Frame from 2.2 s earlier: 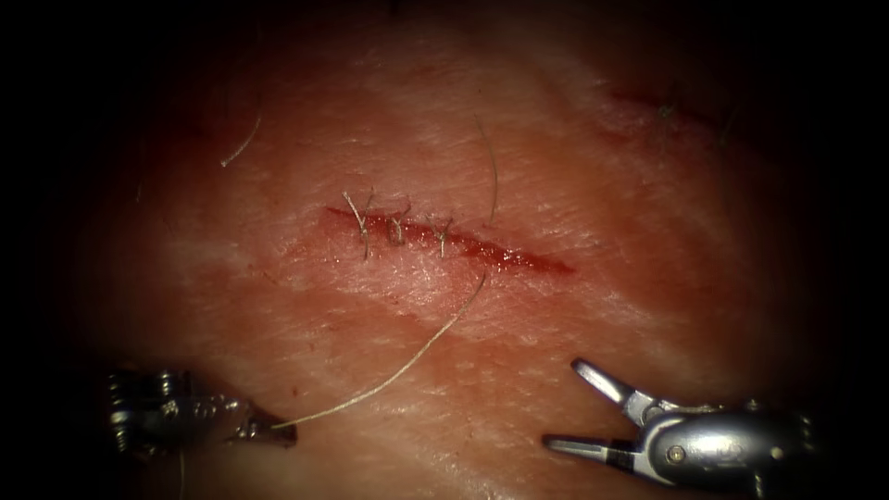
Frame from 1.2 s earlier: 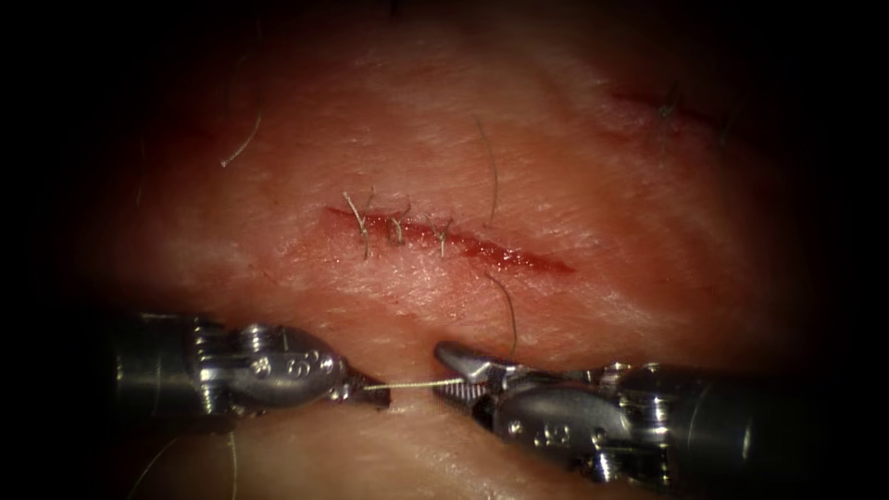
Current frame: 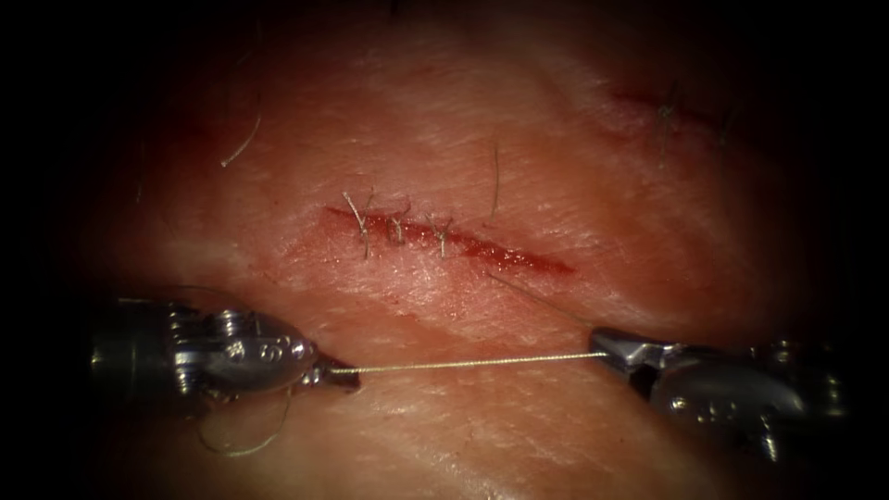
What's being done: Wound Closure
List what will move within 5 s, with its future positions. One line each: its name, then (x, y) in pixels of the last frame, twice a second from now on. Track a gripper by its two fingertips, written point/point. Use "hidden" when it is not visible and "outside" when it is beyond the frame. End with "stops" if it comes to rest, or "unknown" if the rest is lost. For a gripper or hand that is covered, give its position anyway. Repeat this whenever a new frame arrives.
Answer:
suture thread: (433, 364) (424, 352) (426, 334) (435, 259) (438, 222) (438, 233) (444, 251) (422, 261) (423, 298) (424, 334) (432, 318)
curved suture needle: (243, 446) (214, 429) (208, 411) (249, 333) (303, 287) (346, 287) (343, 337) (282, 383) (276, 423) (269, 463) (287, 406)
left gripper: (358, 374)/(358, 385) (329, 356)/(328, 367) (328, 334)/(326, 345) (369, 255)/(368, 266) (409, 218)/(407, 227) (432, 231)/(431, 240) (442, 275)/(442, 286) (389, 318)/(389, 329) (392, 353)/(392, 366) (395, 389)/(395, 402) (417, 336)/(416, 350)
right gripper: (593, 336)/(592, 349) (623, 328)/(613, 372) (650, 259)/(641, 297) (536, 228)/(535, 241) (446, 233)/(445, 245) (418, 228)/(417, 240) (428, 161)/(401, 243) (442, 147)/(415, 228) (436, 163)/(412, 239) (430, 179)/(408, 249) (419, 211)/(403, 282)

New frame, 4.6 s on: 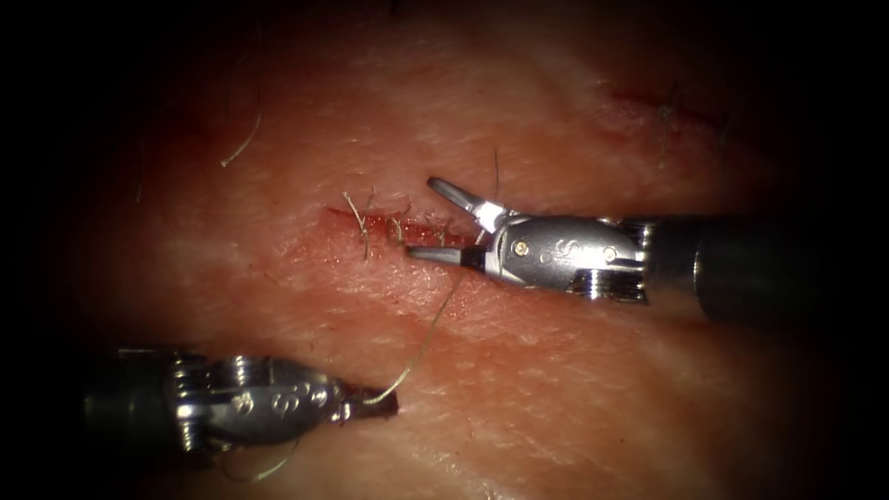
suture thread: (424, 342) (434, 312) (445, 282) (451, 262) (451, 257) (449, 249) (450, 260) (464, 270) (475, 278) stops
curved suture needle: (268, 471) (292, 390) (316, 308) (336, 258) (350, 253) (346, 271) (345, 307) (353, 335) (372, 334) stops
left gripper: (396, 396)/(396, 410) (422, 321)/(422, 335) (448, 246)/(447, 260) (464, 201)/(463, 214) (465, 200)/(464, 212) (454, 218)/(453, 229) (453, 253)/(452, 264) (464, 282)/(464, 294) (483, 284)/(483, 295) (485, 282)/(485, 294) (482, 276)/(482, 289)
right gripper: (429, 182)/(407, 251) (417, 218)/(402, 289) (405, 254)/(396, 327) (396, 274)/(392, 350) (393, 271)/(388, 350) (415, 237)/(406, 322) (447, 214)/(426, 294) (495, 197)/(457, 263) (526, 185)/(481, 237) (514, 184)/(468, 230) (485, 183)/(462, 205)

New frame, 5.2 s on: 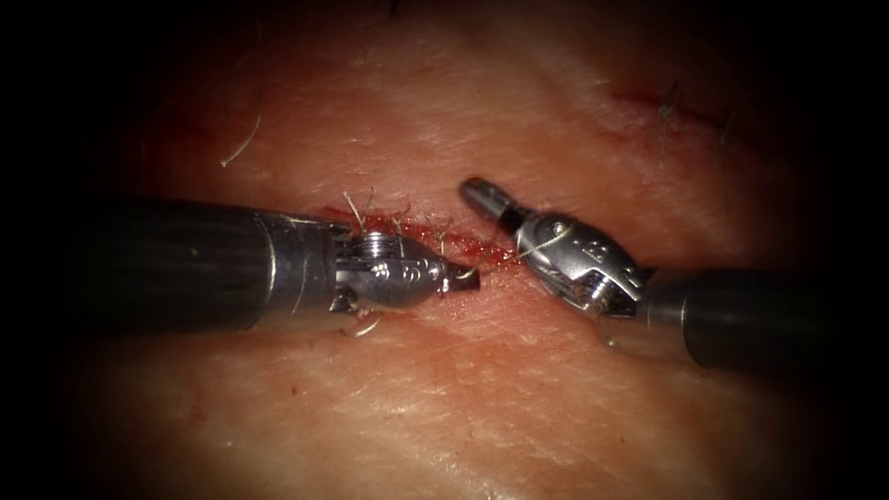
suture thread: (469, 268) (438, 225) (428, 161) (419, 96) (443, 88) (460, 99) (467, 108) (470, 114) (474, 126) (476, 139) (462, 154)
curved suture needle: (365, 328) (318, 267) (341, 153) (364, 39) hidden hidden hidden hidden hidden hidden (291, 78)
left gripper: (479, 274)/(479, 286) (439, 211)/(439, 222) (453, 115)/(452, 125) (467, 19)/(464, 28) outside outside outside outside outside outside (429, 52)/(426, 63)
right gripper: (468, 182)/(461, 190) (467, 211)/(460, 221) (467, 236)/(459, 245) (467, 260)/(459, 269) (458, 293)/(449, 303) (451, 316)/(442, 326) (443, 331)/(433, 340) (434, 340)/(424, 350) (442, 363)/(419, 397) (468, 347)/(428, 421) (458, 244)/(426, 319)

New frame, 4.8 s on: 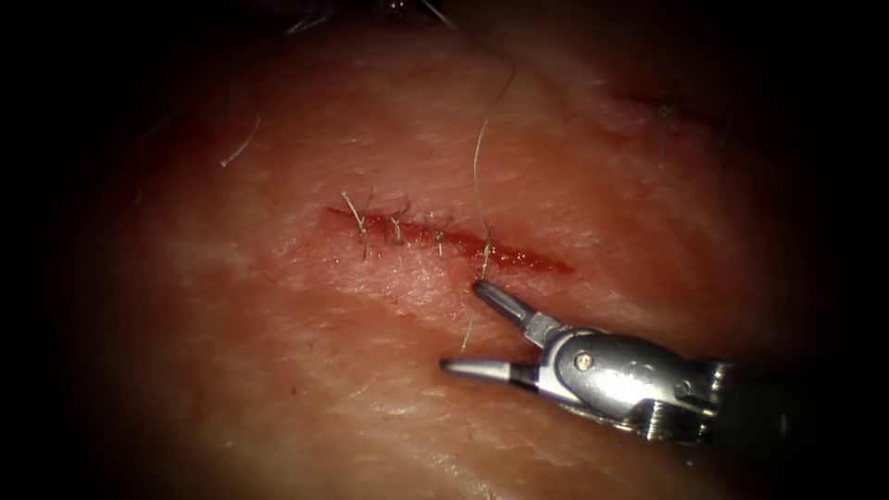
suture thread: (472, 139) (447, 177) (438, 199) (438, 212) (438, 225) (438, 227) (439, 232) (442, 246) (439, 259) (439, 264) (440, 272)
curved suture needle: (306, 25) (268, 158) (263, 220) (279, 236) (295, 251) (304, 246) (311, 244) (317, 254) (310, 264) (310, 269) (308, 277)
left gripper: (438, 4)/(435, 15) (417, 124)/(414, 135) (413, 182)/(410, 193) (420, 199)/(418, 210) (428, 216)/(425, 226) (429, 209)/(426, 220) (431, 206)/(428, 218) (433, 221)/(431, 233) (428, 237)/(425, 249) (427, 239)/(424, 251) (426, 247)/(423, 259)
right gripper: (475, 286)/(442, 365) (432, 181)/(403, 249) (412, 138)/(392, 205) (407, 137)/(399, 209) (402, 135)/(407, 213) (401, 177)/(425, 255) (405, 240)/(448, 311) (413, 306)/(464, 362) (414, 330)/(465, 376) (440, 357)/(460, 375) (448, 351)/(458, 359)

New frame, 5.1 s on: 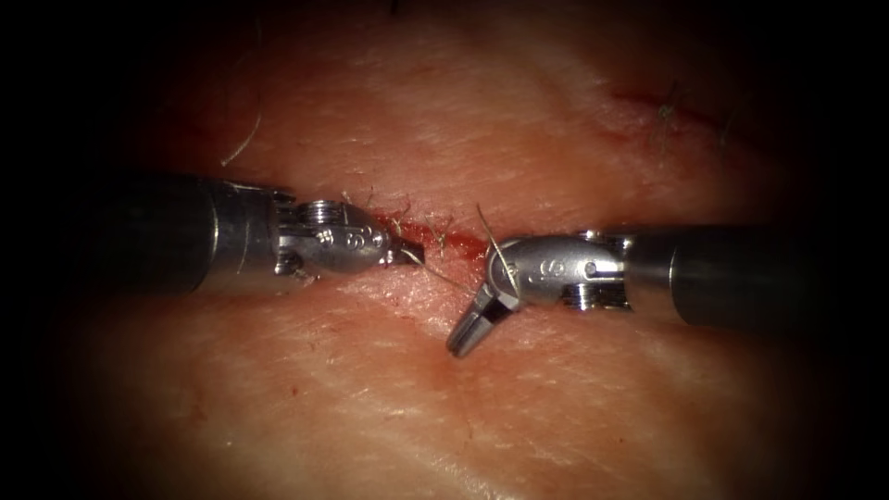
suture thread: (440, 274) (431, 317) (421, 361) (404, 372) (390, 380) (388, 382) (390, 390) (391, 406) (383, 421) (372, 352) (389, 257)
curved suture needle: (307, 279) (281, 375) (256, 471) hidden hidden hidden hidden hidden hidden hidden (198, 336)
left gripper: (425, 249)/(422, 261) (398, 335)/(397, 347) (371, 421)/(371, 432) outside outside outside outside outside (320, 444)/(322, 463) (345, 356)/(346, 378) (375, 254)/(375, 276)
right gripper: (449, 347)/(458, 356) (470, 267)/(478, 277) (492, 187)/(497, 199) (492, 184)/(498, 196) (493, 179)/(499, 190) (493, 169)/(499, 180) (498, 164)/(503, 175) (538, 145)/(539, 173) (584, 117)/(578, 181) (476, 148)/(459, 216) (383, 220)/(368, 266)

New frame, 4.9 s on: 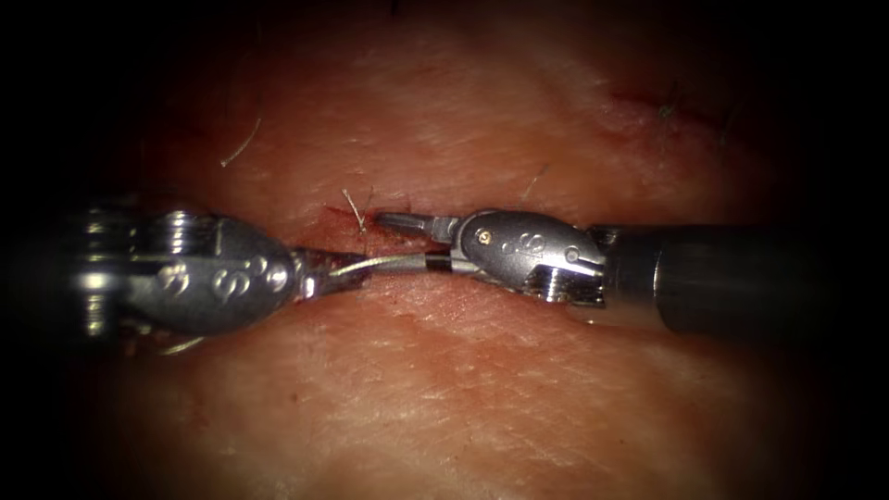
suture thread: (382, 260) (417, 244) (451, 228) (463, 237) (458, 262) (479, 269) (481, 268) (482, 262) (481, 264) (465, 254) (435, 156)
curved suture needle: (182, 344) (261, 301) (339, 258) (364, 268) (351, 314) (371, 322) (375, 319) (383, 318) (379, 322) (357, 306) (369, 151)
left gripper: (365, 260)/(365, 282) (412, 233)/(412, 251) (459, 206)/(458, 221) (470, 223)/(469, 235) (457, 268)/(456, 281) (474, 276)/(472, 289) (478, 275)/(476, 287) (486, 274)/(485, 286) (482, 276)/(481, 289) (465, 260)/(464, 271) (465, 116)/(461, 126)
right gripper: (376, 218)/(361, 264) (407, 228)/(394, 275) (438, 238)/(427, 287) (476, 218)/(453, 271) (518, 179)/(475, 237) (568, 176)/(525, 208) (572, 182)/(529, 210) (575, 169)/(533, 193) (560, 162)/(517, 187) (533, 190)/(525, 197) (497, 241)/(489, 249)

